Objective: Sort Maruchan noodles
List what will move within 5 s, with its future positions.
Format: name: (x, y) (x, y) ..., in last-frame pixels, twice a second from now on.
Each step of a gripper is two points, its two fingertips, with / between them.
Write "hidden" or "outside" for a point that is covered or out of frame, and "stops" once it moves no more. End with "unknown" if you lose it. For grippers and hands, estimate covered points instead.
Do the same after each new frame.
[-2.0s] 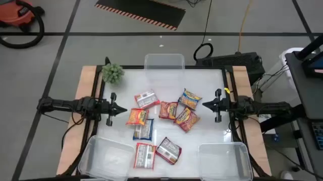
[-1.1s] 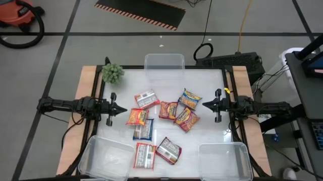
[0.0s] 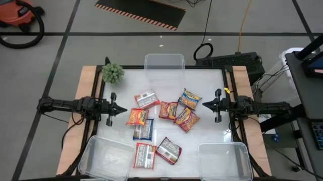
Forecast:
robot's left gripper: (128, 111)/(128, 111) (128, 111)/(128, 111) (128, 111)/(128, 111) (128, 111)/(128, 111) (128, 111)/(128, 111) (127, 110)/(127, 110) (127, 110)/(127, 110) (128, 110)/(128, 110) (128, 108)/(128, 108) (124, 98)/(124, 98) (132, 98)/(132, 98)
robot's right gripper: (202, 105)/(202, 105) (202, 105)/(202, 105) (202, 105)/(202, 105) (202, 105)/(202, 105) (202, 105)/(202, 105) (204, 106)/(204, 106) (205, 101)/(205, 101) (199, 91)/(199, 91) (194, 91)/(194, 91) (193, 94)/(193, 92) (194, 97)/(195, 92)

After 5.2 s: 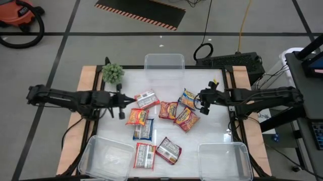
blue and yellow noodle packet: (190, 100) (190, 100) (190, 100) (189, 99) (187, 98) (185, 96) (185, 96) (184, 96) (181, 95) stops
robot's left gripper: (137, 100)/(137, 100) (142, 98)/(142, 98) (143, 93)/(143, 93) (143, 92)/(144, 92) (144, 92)/(144, 92) (144, 94)/(144, 94) (144, 96)/(144, 96) (144, 96)/(144, 96) (143, 97)/(143, 97) (143, 97)/(143, 97) (147, 97)/(147, 98)
robot's right gripper: (197, 99)/(199, 94) (200, 101)/(203, 95) (201, 102)/(203, 97) (198, 101)/(200, 96) (196, 95)/(196, 95) (194, 92)/(194, 92) (195, 95)/(197, 92) (194, 96)/(195, 91) (191, 93)/(191, 92) (186, 91)/(186, 91) (182, 93)/(182, 93)

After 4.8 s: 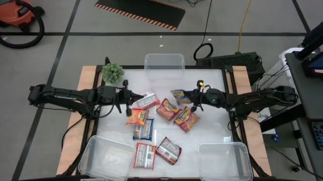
blue and yellow noodle packet: (181, 97) (178, 97) (174, 102) (170, 105) (167, 106) (167, 106) (168, 104) (169, 102) (168, 101) stops
robot's left gripper: (144, 97)/(144, 97) (152, 97)/(152, 99) (160, 99)/(160, 107) (166, 100)/(165, 109) (167, 101)/(166, 110) (167, 103)/(166, 110) (167, 103)/(166, 107) (166, 101)/(166, 105) (165, 100)/(165, 104) (163, 101)/(163, 105) (163, 102)/(163, 106)
robot's right gripper: (183, 92)/(183, 92) (181, 94)/(181, 94) (180, 98)/(180, 98) (175, 102)/(175, 102) (171, 102)/(171, 102) (172, 101)/(172, 101) (172, 98)/(173, 98) (179, 91)/(180, 87) (176, 99)/(177, 94) (171, 104)/(172, 98) (168, 106)/(169, 100)

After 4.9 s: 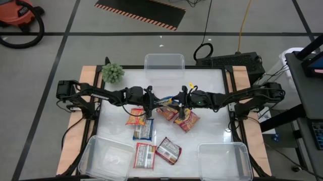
blue and yellow noodle packet: (166, 102) (166, 102) (165, 101) (165, 98) (164, 91) (166, 71) (165, 55) (161, 59) (161, 63) (162, 65) (161, 68)
robot's left gripper: (163, 102)/(163, 105) (163, 102)/(163, 106) (163, 102)/(163, 106) (163, 99)/(164, 106) (157, 90)/(159, 98) (151, 85)/(154, 93) (151, 88)/(154, 96) stops
robot's right gripper: (168, 106)/(169, 100) (167, 106)/(167, 101) (167, 104)/(168, 101) (167, 103)/(168, 99) (167, 95)/(167, 91) (166, 75)/(167, 72) (169, 56)/(170, 54) (159, 60)/(161, 58) (162, 64)/(164, 62) (164, 66)/(166, 64) (162, 69)/(165, 65)

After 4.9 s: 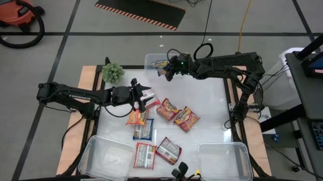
blue and yellow noodle packet: (161, 67) (161, 71) (160, 75) stops
robot's left gripper: (151, 88)/(154, 97) (151, 88)/(154, 97) (150, 89)/(153, 98) (150, 91)/(153, 99) (152, 97)/(154, 106) (152, 103)/(153, 112) (152, 103)/(153, 112) (152, 100)/(153, 109) (152, 100)/(153, 109) (152, 100)/(153, 109) (152, 98)/(153, 107)
robot's right gripper: (163, 68)/(165, 65) (162, 68)/(165, 63) (161, 79)/(164, 72) (171, 108)/(171, 100) (175, 111)/(175, 104) (177, 112)/(178, 105) (177, 111)/(177, 105) (176, 112)/(177, 106) (177, 108)/(177, 107) (172, 102)/(172, 102) (169, 100)/(169, 100)

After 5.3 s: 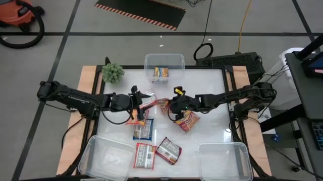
dark red noodle packet: (165, 106) (159, 107) (158, 108) (158, 108) (159, 107) (160, 106) (162, 105) stops
robot's left gripper: (151, 97)/(153, 106) (154, 98)/(156, 109) (157, 100)/(159, 111) (158, 104)/(158, 112) (158, 105)/(158, 110) (158, 105)/(158, 110) (159, 103)/(159, 108) (158, 101)/(159, 106) stops
robot's right gripper: (167, 101)/(167, 101) (163, 102)/(163, 102) (161, 105)/(161, 105) (161, 103)/(161, 103) (161, 103)/(161, 102) (164, 101)/(165, 97) (167, 107)/(169, 100) (164, 106)/(166, 98) (161, 107)/(163, 99) (162, 107)/(164, 98) (159, 106)/(162, 97)

